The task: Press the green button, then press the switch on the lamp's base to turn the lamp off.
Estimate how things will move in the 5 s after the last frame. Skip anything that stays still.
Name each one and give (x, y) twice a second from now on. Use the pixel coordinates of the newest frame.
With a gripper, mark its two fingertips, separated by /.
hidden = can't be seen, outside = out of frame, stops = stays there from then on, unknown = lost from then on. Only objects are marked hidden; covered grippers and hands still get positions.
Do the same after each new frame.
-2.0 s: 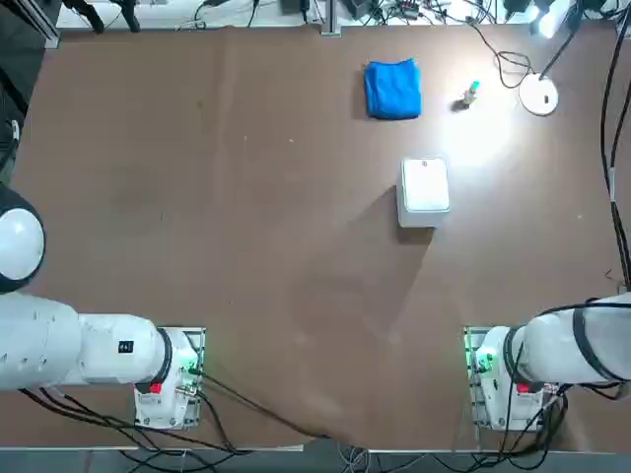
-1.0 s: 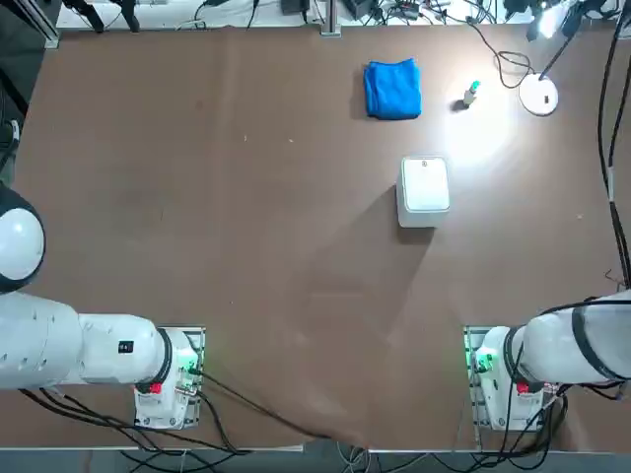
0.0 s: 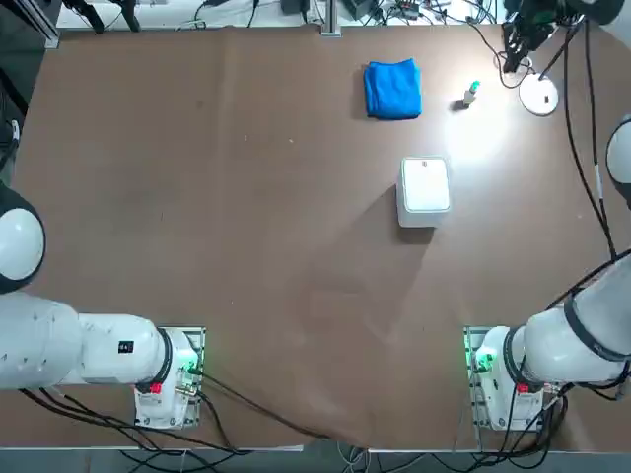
right gripper: (507, 71)/(513, 71) (482, 76)/(487, 76) (473, 79)/(478, 79) (470, 80)/(475, 80) stops

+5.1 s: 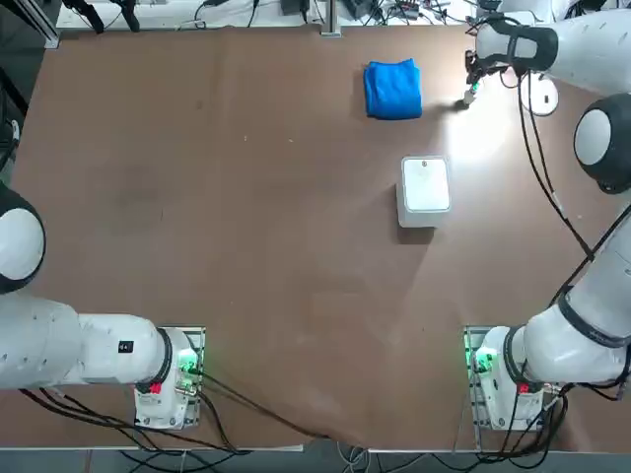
right gripper: (469, 84)/(474, 84) (475, 73)/(480, 73) (486, 64)/(492, 64) (509, 71)/(515, 71) (551, 78)/(557, 80) (584, 95)/(590, 97) (581, 102)/(587, 104) (561, 101)/(566, 103) (544, 101)/(548, 103) stops

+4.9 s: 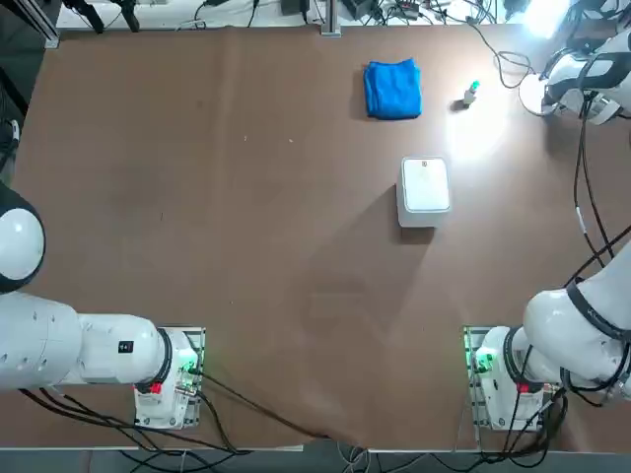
right gripper: (542, 102)/(546, 103) (542, 102)/(546, 103) (542, 102)/(546, 103) (541, 102)/(545, 103) (541, 102)/(545, 103) (546, 99)/(551, 101) (563, 109)/(569, 112) (554, 61)/(571, 68) (540, 51)/(565, 53) (526, 41)/(558, 38) (520, 36)/(555, 31)

